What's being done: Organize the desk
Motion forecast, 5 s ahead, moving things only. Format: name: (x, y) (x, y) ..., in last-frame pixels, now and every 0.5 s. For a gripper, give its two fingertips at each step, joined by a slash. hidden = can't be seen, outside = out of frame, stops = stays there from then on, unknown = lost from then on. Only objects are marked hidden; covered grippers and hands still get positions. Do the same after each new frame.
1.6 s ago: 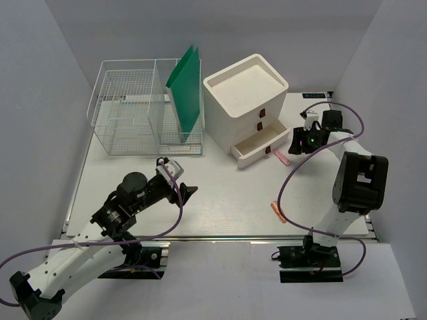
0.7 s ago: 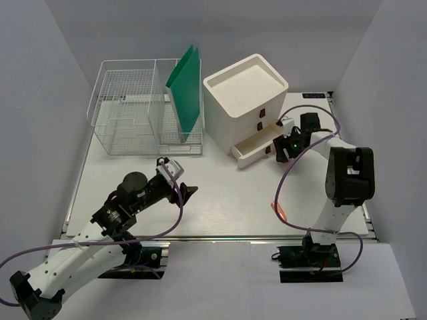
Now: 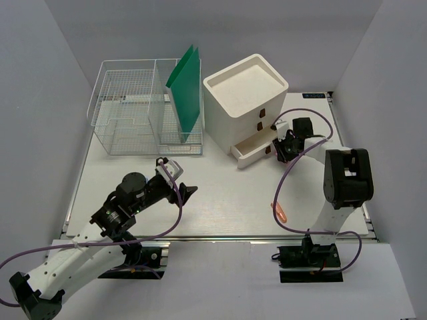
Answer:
pink highlighter: (281, 158) hidden hidden hidden hidden (254, 137) stops
robot's left gripper: (183, 170)/(197, 186) (183, 170)/(197, 186) (185, 171)/(198, 187) (185, 171)/(199, 187) (184, 171)/(198, 186) (172, 167)/(192, 177) (151, 170)/(163, 168) (140, 182)/(151, 178) (140, 185)/(151, 182) (140, 187)/(150, 184) (148, 187)/(154, 185)
robot's right gripper: (280, 159)/(284, 156) (282, 155)/(286, 152) (273, 138)/(275, 132) (264, 136)/(264, 130) (263, 141)/(264, 120) (270, 130)/(278, 121) (263, 149)/(274, 139) (263, 159)/(264, 158) (267, 158)/(268, 156) (269, 157)/(271, 155) (271, 157)/(272, 155)

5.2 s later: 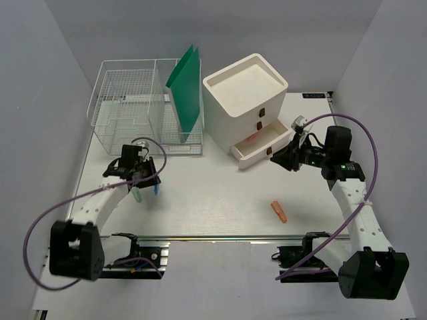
blue highlighter: (156, 187) (202, 162) (241, 142) (257, 139) (252, 142) stops
robot's left gripper: (154, 183)/(160, 182) (192, 169)/(196, 170) (244, 144)/(248, 149) (255, 133)/(258, 138) (258, 127)/(266, 137) (239, 143)/(239, 143) (166, 163)/(187, 167) (150, 164)/(171, 166) stops
robot's right gripper: (270, 157)/(273, 154) (280, 150)/(280, 150) (297, 146)/(297, 146) (302, 145)/(302, 145) (303, 145)/(303, 145) (293, 158)/(296, 156) (276, 191)/(282, 183) (277, 210)/(286, 196) (276, 214)/(284, 202) (281, 211)/(284, 206) (277, 182)/(279, 177)

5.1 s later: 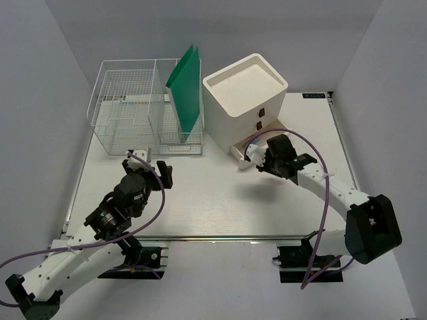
green highlighter: hidden hidden hidden hidden hidden (136, 194) (136, 194) (139, 193) (149, 189) (198, 186) (242, 156)
robot's left gripper: (149, 165)/(170, 166) (149, 165)/(170, 166) (148, 165)/(170, 166) (148, 165)/(169, 166) (155, 173)/(155, 173) (130, 184)/(150, 177) (126, 194)/(143, 185) (132, 197)/(139, 193) (144, 194)/(148, 191) (192, 194)/(196, 194) (236, 162)/(239, 166)
robot's right gripper: (274, 169)/(276, 163) (259, 140)/(259, 134) (253, 137)/(253, 130) (254, 137)/(255, 127) (262, 137)/(262, 137) (264, 152)/(264, 152) (271, 150)/(271, 150) (276, 148)/(276, 148) (276, 152)/(277, 151) (274, 159)/(274, 159) (294, 148)/(294, 148)

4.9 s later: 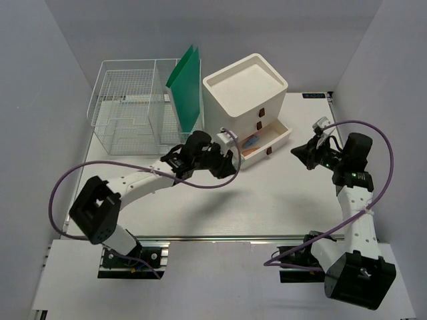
green highlighter: (238, 161) (260, 137) hidden (258, 143) (258, 143) (256, 141) (254, 139) hidden hidden hidden hidden
white drawer with brown handle: (261, 145) (261, 145) (261, 145) (261, 145) (261, 145) (259, 143) (257, 141) (254, 137) (251, 134) stops
robot's left gripper: (232, 167)/(235, 170) (253, 139)/(256, 143) (252, 135)/(257, 139) (231, 152)/(231, 152) (199, 167)/(199, 167) (191, 161)/(191, 161) stops
robot's right gripper: (292, 149)/(292, 149) (302, 146)/(302, 146) (301, 148)/(301, 148) (288, 154)/(288, 154) (280, 146)/(280, 146) (274, 146)/(274, 146) (267, 146)/(267, 146) (264, 138)/(264, 138) (261, 137)/(261, 137) (259, 135)/(259, 135) (277, 126)/(278, 126)

